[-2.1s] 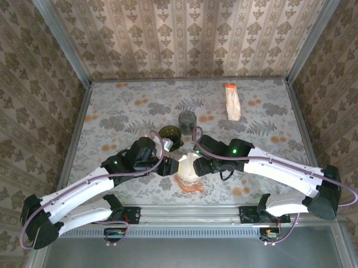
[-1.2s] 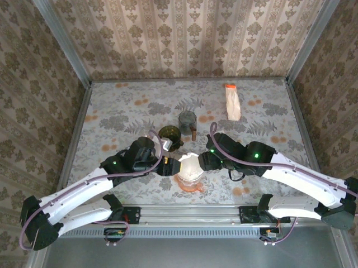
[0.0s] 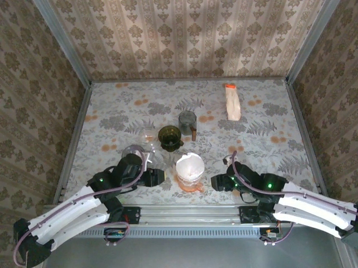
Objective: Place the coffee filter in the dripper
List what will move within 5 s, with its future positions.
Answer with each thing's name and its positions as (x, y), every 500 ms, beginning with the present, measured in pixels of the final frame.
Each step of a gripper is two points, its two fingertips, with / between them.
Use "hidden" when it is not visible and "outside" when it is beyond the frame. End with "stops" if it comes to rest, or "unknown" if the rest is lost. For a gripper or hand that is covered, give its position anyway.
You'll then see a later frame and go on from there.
robot's left gripper: (158, 175)/(165, 175) (166, 174)/(171, 174) (170, 174)/(174, 174) (172, 175)/(176, 175) (172, 177)/(176, 176) stops
robot's right gripper: (213, 179)/(226, 176) (209, 186)/(219, 181) (209, 186)/(218, 182) (207, 190)/(215, 185) (201, 192)/(209, 185) (199, 194)/(206, 186) (198, 192)/(206, 185) (199, 191)/(205, 185) (200, 191)/(205, 187) (201, 189)/(205, 186) (201, 190)/(208, 184)

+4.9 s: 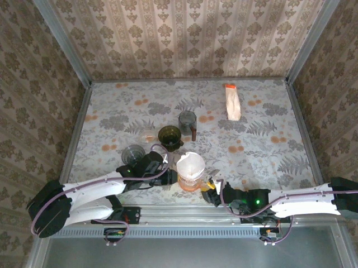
orange glass carafe: (190, 179) (189, 179) (190, 178) (194, 175) (199, 169) (205, 161) (211, 153) (210, 142) (208, 135) stops
clear dripper with white paper filter: (191, 166) (189, 165) (193, 161) (197, 158) (202, 153) (208, 145) (214, 138) (214, 126) (211, 118) (213, 115) (213, 114)
robot's left gripper: (174, 178)/(178, 178) (174, 178)/(178, 178) (174, 178)/(177, 177) (173, 178)/(177, 178) (173, 178)/(177, 178) (172, 178)/(176, 177) (171, 178)/(175, 178) (171, 178)/(174, 178) (169, 179)/(173, 178) (169, 178)/(172, 178) (166, 178)/(174, 177)
robot's right gripper: (202, 189)/(207, 184) (199, 191)/(205, 185) (201, 188)/(204, 185) (204, 186)/(206, 183) (209, 181)/(212, 179) (215, 174)/(218, 173) (217, 165)/(220, 164) (217, 154)/(219, 153) (212, 145)/(214, 145) (210, 146)/(217, 145) (215, 152)/(226, 150)

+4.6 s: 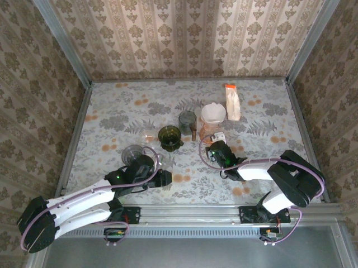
robot's left gripper: (169, 178)/(172, 178) (164, 176)/(173, 176) (146, 151)/(162, 153) (130, 148)/(149, 153) (122, 147)/(141, 151) (116, 145)/(136, 149) stops
robot's right gripper: (210, 147)/(218, 145) (218, 150)/(230, 149) (212, 158)/(224, 156) (165, 158)/(177, 152) (141, 166)/(151, 158) (130, 169)/(139, 160) (131, 171)/(140, 163) (130, 176)/(139, 167) (146, 153)/(157, 145) (146, 143)/(158, 136) (141, 146)/(154, 140)

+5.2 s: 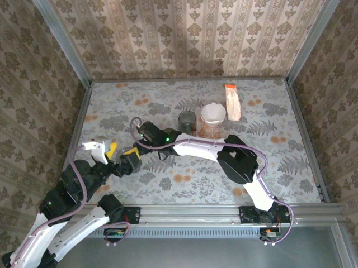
robot's right gripper: (138, 146)/(150, 140) (130, 149)/(142, 142) (150, 123)/(155, 121) (151, 122)/(154, 120) (153, 131)/(155, 130) (149, 138)/(157, 131) (137, 141)/(148, 135) (132, 144)/(144, 139) (135, 143)/(142, 140) (137, 143)/(142, 141) (142, 143)/(145, 142)

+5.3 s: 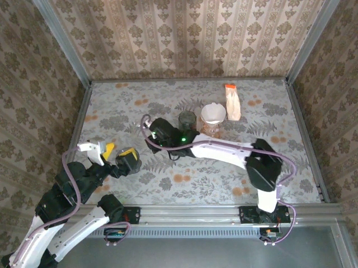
clear glass carafe: (143, 136) (176, 157) (196, 170) (196, 173) (196, 173) (196, 173) (196, 173) (196, 173) hidden (196, 173) (196, 173)
smoky grey dripper: (129, 160) (129, 160) (129, 160) (129, 160) (129, 160) (129, 160) (129, 160) (137, 158) (166, 156) (192, 157) (195, 159)
robot's left gripper: (114, 144)/(133, 149) (116, 145)/(135, 149) (118, 145)/(137, 149) (118, 145)/(137, 149) (116, 144)/(135, 148) (99, 139)/(118, 144) (96, 142)/(115, 148) (98, 143)/(117, 149) (121, 141)/(139, 146) (144, 147)/(160, 150) (145, 147)/(161, 150)
robot's right gripper: (148, 140)/(150, 139) (189, 167)/(192, 166) (201, 176)/(203, 175) (195, 181)/(205, 175) (170, 175)/(183, 166) (133, 181)/(144, 170) (130, 173)/(139, 166) (141, 171)/(143, 169) (178, 166)/(181, 164) (201, 169)/(203, 167) (201, 171)/(204, 169)

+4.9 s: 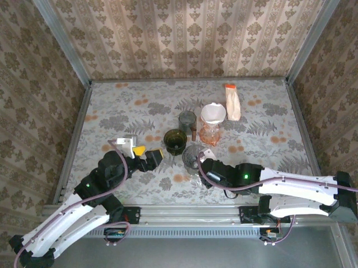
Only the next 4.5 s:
robot's left gripper: (145, 147)/(161, 150) (145, 147)/(161, 149) (145, 146)/(161, 148) (144, 145)/(160, 146) (144, 144)/(159, 144) (147, 143)/(162, 143) stops
robot's right gripper: (201, 170)/(204, 169) (195, 174)/(209, 166) (212, 137)/(224, 135) (231, 104)/(236, 105) (229, 92)/(233, 92) (227, 91)/(232, 91) (228, 90)/(232, 90) (227, 91)/(232, 92) (230, 91)/(230, 91) (234, 84)/(235, 84)

